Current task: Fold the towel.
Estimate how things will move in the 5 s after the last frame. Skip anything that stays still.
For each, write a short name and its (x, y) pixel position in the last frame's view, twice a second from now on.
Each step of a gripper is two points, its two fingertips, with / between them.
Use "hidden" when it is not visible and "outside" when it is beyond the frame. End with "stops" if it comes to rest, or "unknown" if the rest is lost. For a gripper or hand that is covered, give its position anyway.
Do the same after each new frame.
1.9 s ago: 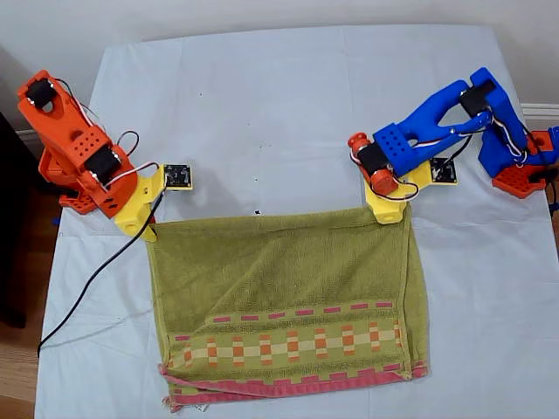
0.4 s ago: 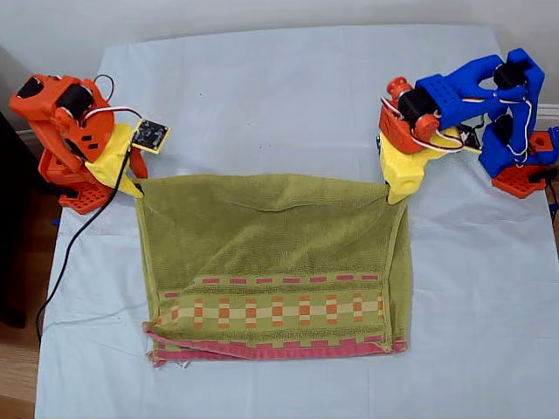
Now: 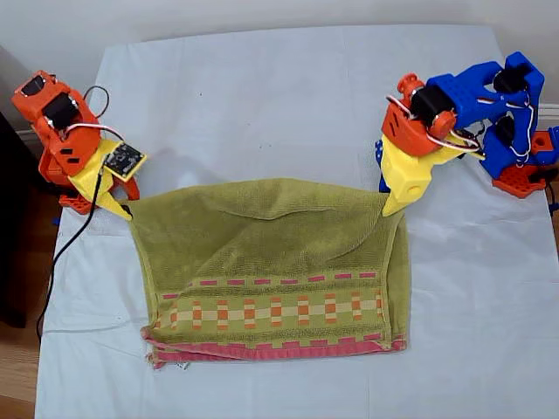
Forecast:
green towel with pink border: (273, 271) (270, 290) (266, 302) (266, 306) (267, 310) stops
left gripper: (131, 218)/(136, 205) (119, 245)/(125, 232) (110, 281)/(116, 268) (117, 309)/(124, 296) (125, 332)/(133, 318) (121, 341)/(143, 334) (124, 343)/(160, 331) (127, 335)/(142, 331) (127, 316)/(133, 315) (125, 294)/(131, 293) (127, 278)/(134, 277)
right gripper: (384, 216)/(383, 202) (395, 245)/(393, 231) (383, 297)/(381, 283) (382, 312)/(381, 298) (384, 325)/(383, 310) (390, 338)/(385, 312) (395, 337)/(387, 302) (409, 331)/(406, 318) (419, 268)/(415, 262) (392, 159)/(387, 154) (381, 126)/(377, 121)

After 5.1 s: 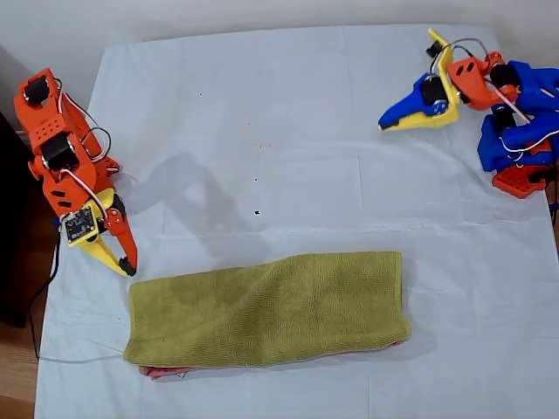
left gripper: (128, 275)/(134, 274) (133, 275)/(140, 274) (133, 280)/(140, 279) (131, 285)/(138, 284) (130, 289)/(136, 288) (125, 297)/(130, 295) (120, 304)/(124, 302) (115, 304)/(120, 303) (107, 306)/(155, 307) (120, 315)/(174, 309) (128, 318)/(182, 311)
right gripper: (383, 130)/(379, 126) (386, 157)/(382, 153) (399, 157)/(395, 152) (408, 164)/(403, 160) (411, 166)/(406, 161) (415, 170)/(411, 165) (420, 174)/(416, 169) stops

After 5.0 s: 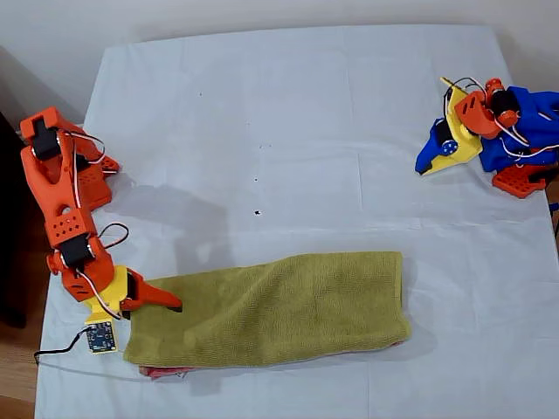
green towel with pink border: (269, 312) (270, 312) (271, 312) (272, 313) (274, 313) (260, 305) (226, 277) (221, 262) (237, 258) (262, 256) (284, 257)
left gripper: (128, 318)/(182, 311) (134, 320)/(186, 312) (139, 322)/(190, 313) (147, 324)/(187, 319) (168, 322)/(182, 320) (159, 308)/(169, 304) (130, 267)/(139, 264) (135, 240)/(145, 238) (168, 225)/(179, 224) (209, 219)/(221, 218) (241, 222)/(252, 221)

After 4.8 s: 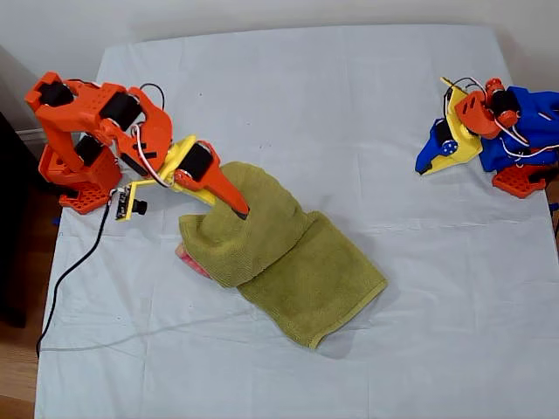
green towel with pink border: (280, 256) (289, 258) (293, 260) (294, 259) (281, 244) (240, 244) (220, 244) (237, 255) (244, 258) (250, 251) (252, 250)
left gripper: (233, 219)/(245, 218) (253, 225)/(262, 226) (257, 228)/(264, 229) (258, 226)/(265, 227) (218, 203)/(228, 200) (163, 206)/(175, 201) (139, 210)/(152, 203) (159, 216)/(199, 206) (192, 213)/(246, 196) (271, 200)/(324, 185) (307, 194)/(355, 175)

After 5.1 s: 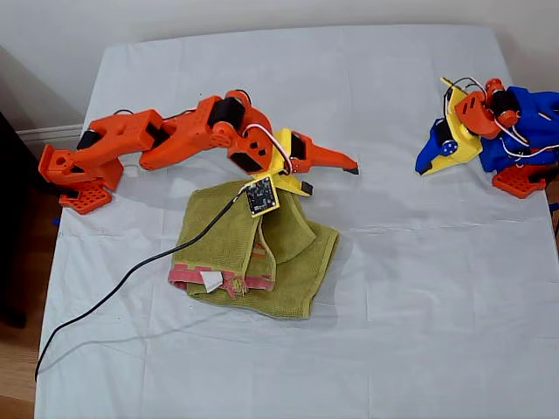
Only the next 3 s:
left gripper: (312, 194)/(358, 173) (271, 133)/(284, 128) (217, 125)/(221, 124) (188, 158)/(191, 157) (176, 173)/(179, 172) stops

